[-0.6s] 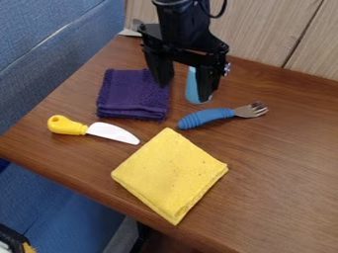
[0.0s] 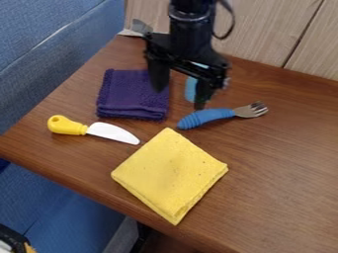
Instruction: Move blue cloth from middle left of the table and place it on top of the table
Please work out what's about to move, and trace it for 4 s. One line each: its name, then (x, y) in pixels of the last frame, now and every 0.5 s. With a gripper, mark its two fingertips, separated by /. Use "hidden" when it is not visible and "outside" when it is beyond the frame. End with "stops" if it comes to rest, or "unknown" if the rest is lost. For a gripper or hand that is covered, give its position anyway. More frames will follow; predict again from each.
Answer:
dark blue folded cloth: (134, 94) (134, 94) (134, 94) (134, 94) (143, 75) (154, 56) (161, 54) (167, 56) (171, 57)
black robot gripper: (159, 92)/(199, 110) (140, 91)/(178, 105) (122, 89)/(157, 99) (107, 88)/(139, 95) (117, 72)/(148, 76) (130, 53)/(159, 56) (138, 46)/(167, 47) (144, 40)/(174, 41) (148, 36)/(178, 36)

